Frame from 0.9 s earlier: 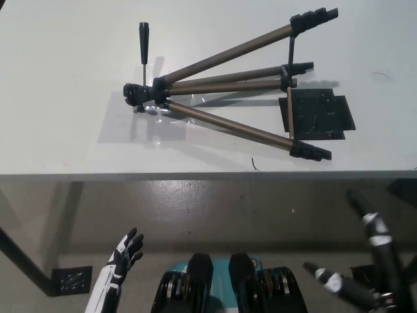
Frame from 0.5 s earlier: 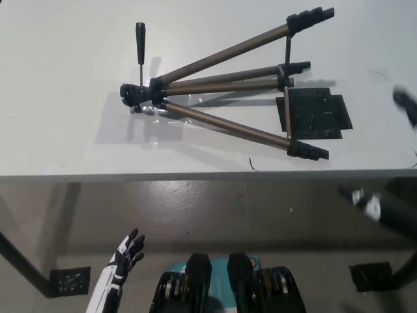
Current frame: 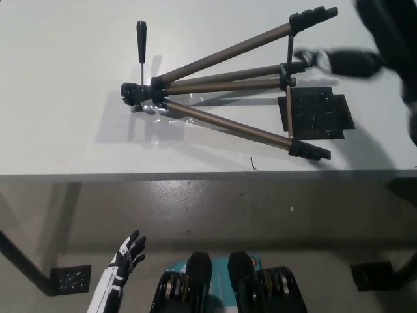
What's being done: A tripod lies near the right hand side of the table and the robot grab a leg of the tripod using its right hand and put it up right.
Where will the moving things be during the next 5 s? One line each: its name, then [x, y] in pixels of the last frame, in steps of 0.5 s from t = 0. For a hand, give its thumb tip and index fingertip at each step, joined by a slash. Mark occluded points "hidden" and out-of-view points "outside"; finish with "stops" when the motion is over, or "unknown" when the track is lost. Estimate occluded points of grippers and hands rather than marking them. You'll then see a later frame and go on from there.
bronze and black tripod: [235, 85] [235, 85] [235, 85] [245, 83] [252, 80] [272, 55] [284, 29] [275, 21] [265, 18] [261, 16] [261, 16]
left robot hand: [145, 256]/[138, 231] [145, 260]/[139, 235] [147, 264]/[142, 239] [150, 264]/[146, 239] [152, 266]/[148, 241] [154, 268]/[152, 242] [157, 273]/[155, 248] [161, 279]/[158, 255] [165, 282]/[163, 260] [167, 284]/[165, 262] [168, 289]/[166, 267]
right robot hand: [295, 55]/[340, 0] [245, 26]/[257, 0] [224, 78]/[203, 18] [239, 74]/[229, 56] [251, 69]/[241, 57] [275, 35]/[272, 23] [296, 8]/[298, 0] [299, 14]/[298, 6] [287, 35]/[311, 17] [268, 63]/[312, 27] [272, 36]/[311, 0]

